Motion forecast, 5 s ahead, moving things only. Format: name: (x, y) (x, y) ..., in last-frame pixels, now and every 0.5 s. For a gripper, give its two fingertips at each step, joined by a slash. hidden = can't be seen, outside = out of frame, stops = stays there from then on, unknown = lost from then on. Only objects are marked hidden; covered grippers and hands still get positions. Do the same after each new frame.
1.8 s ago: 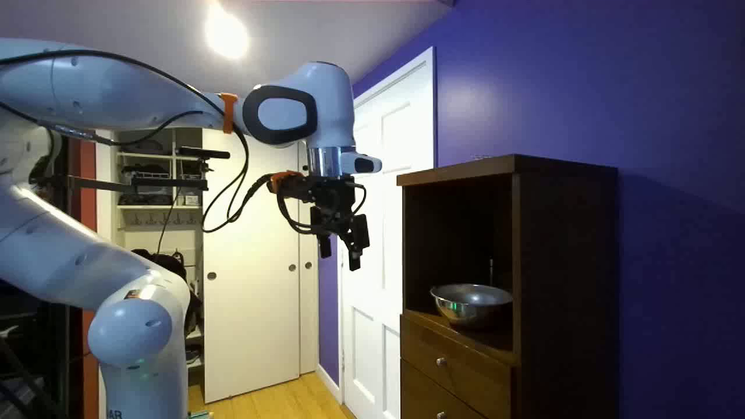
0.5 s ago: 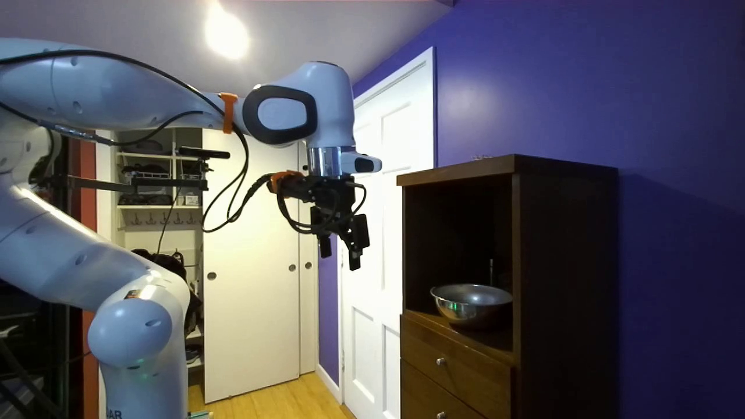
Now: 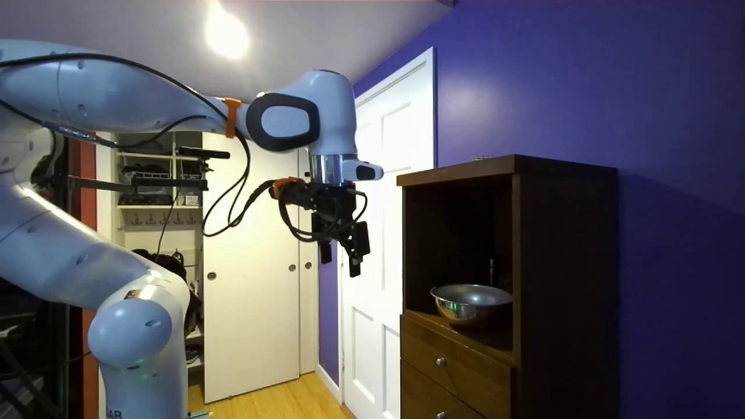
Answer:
gripper: (355, 277)/(329, 264) (360, 337)/(336, 319) (376, 386)/(354, 360) outside/(353, 399) outside/(356, 412) outside/(356, 412) outside outside outside outside outside

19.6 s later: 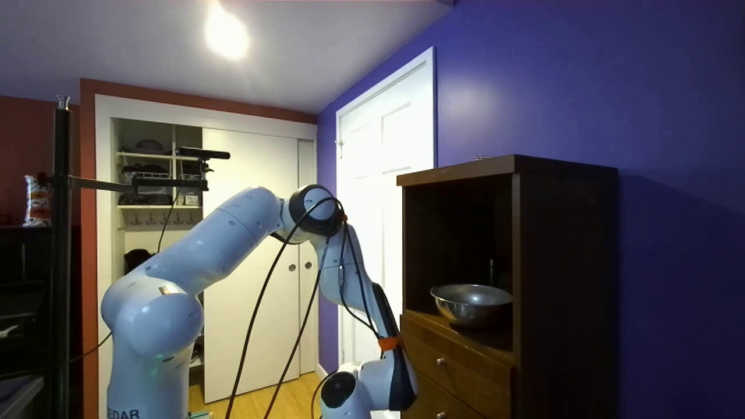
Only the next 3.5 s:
gripper: outside outside outside outside outside outside (384, 415)/(364, 392) (368, 397)/(352, 375)

